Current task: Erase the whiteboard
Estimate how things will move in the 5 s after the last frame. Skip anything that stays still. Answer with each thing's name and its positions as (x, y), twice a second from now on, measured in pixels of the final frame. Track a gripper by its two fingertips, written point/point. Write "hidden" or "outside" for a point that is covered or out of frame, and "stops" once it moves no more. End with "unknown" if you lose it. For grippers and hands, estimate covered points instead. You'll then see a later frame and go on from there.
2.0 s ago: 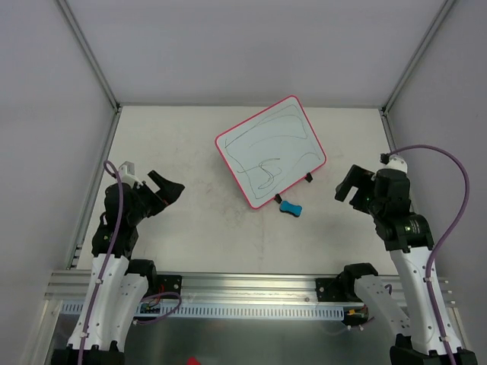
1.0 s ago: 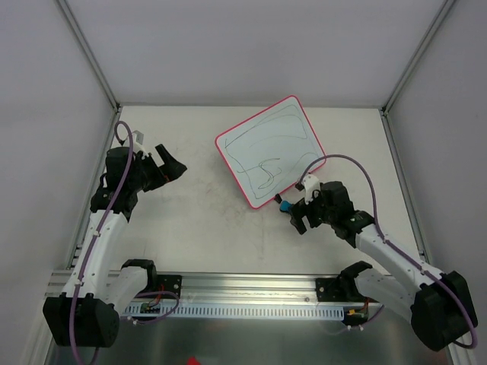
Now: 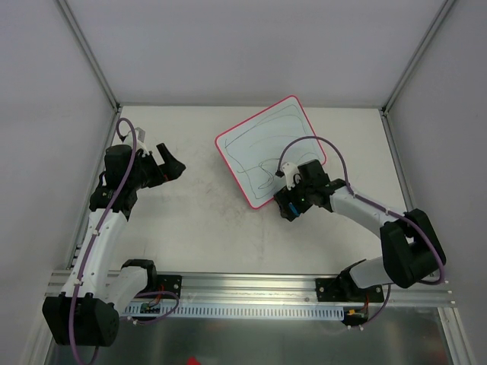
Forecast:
robot's right gripper: (281, 215)/(296, 202) (283, 216)/(297, 207) (285, 212)/(296, 206) (282, 215)/(296, 208) (285, 215)/(295, 212) (291, 217)/(302, 217) (291, 219)/(306, 218) (289, 211)/(300, 209) (288, 212)/(298, 209) stops

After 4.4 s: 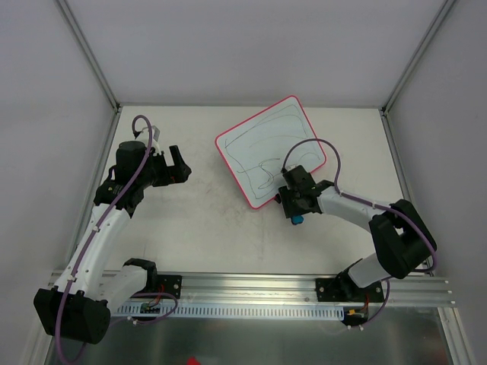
blue bone-shaped eraser: (296, 214) (296, 208) (296, 202) (295, 188) (289, 147) (283, 106) (283, 106) (282, 103) (282, 104) (286, 108) (291, 114)
robot's left gripper: (166, 173)/(191, 170) (166, 173)/(191, 170) (166, 172)/(191, 169) (180, 160)/(200, 157) (196, 140)/(207, 137) (205, 132)/(213, 129) (215, 136)/(220, 134) (216, 136)/(221, 136) (220, 141)/(222, 140) stops
robot's right gripper: (287, 213)/(299, 210) (289, 214)/(297, 212) (291, 214)/(296, 213) (292, 187)/(298, 186) (281, 139)/(287, 139) (281, 102)/(287, 103) (282, 103)/(287, 104) (281, 101)/(287, 102) (281, 101)/(287, 103) (284, 101)/(289, 103) (290, 111)/(295, 113)

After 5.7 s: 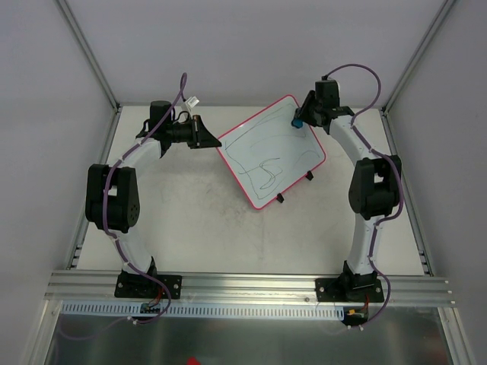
blue bone-shaped eraser: (298, 118) (284, 106) (283, 105) (287, 104) (286, 103) (285, 101) (291, 104) (297, 106) (297, 103) (290, 93) (276, 104)
robot's right gripper: (297, 114)/(301, 117) (277, 102)/(282, 104) (282, 102)/(287, 103) (299, 109)/(304, 112) (295, 103)/(299, 105) (282, 97)/(286, 99) (291, 96)/(296, 98) (299, 105)/(303, 107) (295, 97)/(299, 99) (290, 87)/(295, 89) (273, 102)/(278, 102)

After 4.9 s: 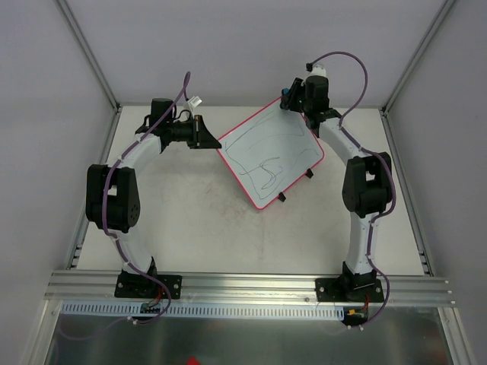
blue bone-shaped eraser: (285, 99) (258, 116) (262, 123) (290, 112) (308, 129) (315, 159) (323, 168) (326, 158) (323, 156) (323, 157) (310, 149)
robot's right gripper: (283, 97)/(288, 98) (250, 120)/(255, 118) (263, 120)/(268, 119) (289, 110)/(294, 110) (305, 127)/(310, 128) (312, 157)/(317, 159) (322, 165)/(326, 168) (324, 152)/(329, 155) (321, 153)/(325, 155) (320, 154)/(325, 157) (308, 146)/(312, 149)

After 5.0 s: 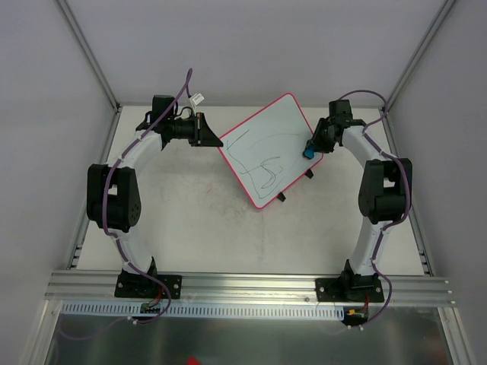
blue bone-shaped eraser: (310, 149) (310, 152) (321, 162) (324, 159) (318, 146) (309, 137) (292, 136) (260, 144) (248, 148) (248, 140) (263, 125)
robot's right gripper: (308, 146)/(312, 149) (309, 150)/(313, 152) (320, 164)/(324, 167) (323, 154)/(327, 157) (318, 142)/(322, 144) (305, 133)/(310, 135) (291, 135)/(296, 135) (252, 145)/(257, 143) (245, 149)/(250, 147) (242, 139)/(247, 137) (263, 123)/(269, 122)

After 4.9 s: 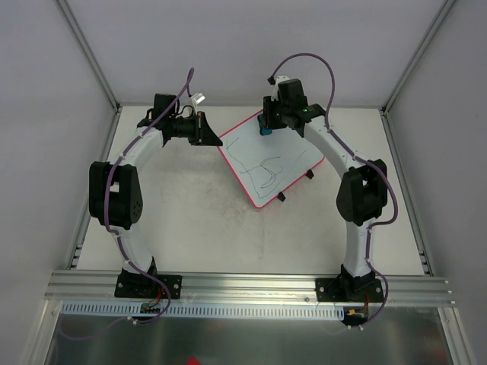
blue bone-shaped eraser: (264, 124) (257, 128) (242, 138) (233, 148) (238, 160) (241, 165) (240, 164) (250, 180) (261, 195) (261, 176) (263, 167)
robot's right gripper: (262, 123)/(267, 123) (253, 127)/(259, 126) (234, 139)/(239, 137) (231, 146)/(235, 143) (235, 159)/(239, 156) (239, 167)/(244, 163) (236, 161)/(240, 157) (247, 180)/(252, 177) (261, 201)/(265, 198) (259, 173)/(264, 171) (262, 165)/(268, 162)

